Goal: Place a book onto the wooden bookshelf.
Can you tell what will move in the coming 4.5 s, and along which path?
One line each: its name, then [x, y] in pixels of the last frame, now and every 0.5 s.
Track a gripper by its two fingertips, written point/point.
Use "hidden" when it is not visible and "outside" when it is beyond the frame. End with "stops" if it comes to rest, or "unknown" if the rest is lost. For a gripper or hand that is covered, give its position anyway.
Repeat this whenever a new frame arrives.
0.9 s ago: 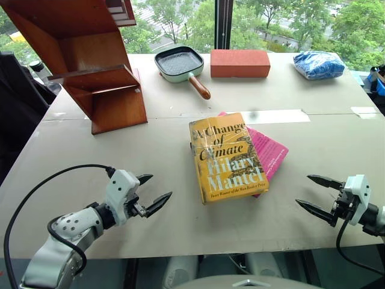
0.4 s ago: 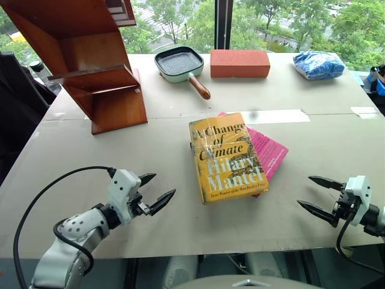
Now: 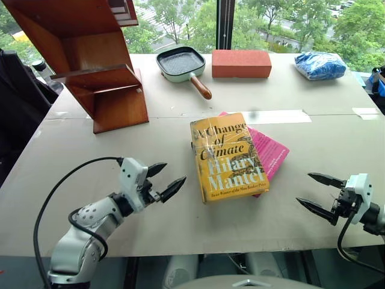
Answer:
yellow book: [225, 157] [225, 157] [226, 157] [222, 128] [166, 71] [109, 47] [92, 55] [87, 56] stops
left gripper: [167, 163]/[186, 177] [205, 168]/[215, 168] [212, 170]/[218, 167] [210, 152]/[215, 149] [147, 90]/[148, 79] [86, 57]/[84, 42] [71, 63]/[69, 46] [71, 67]/[68, 47] [110, 78]/[122, 77] [150, 89]/[176, 108]
right gripper: [307, 174]/[295, 197] [300, 164]/[290, 196] [297, 163]/[287, 196] [300, 146]/[287, 179] [291, 106]/[278, 134] [276, 71]/[266, 96] [268, 72]/[258, 95] [269, 76]/[258, 100] [277, 90]/[264, 112] [284, 103]/[269, 125]

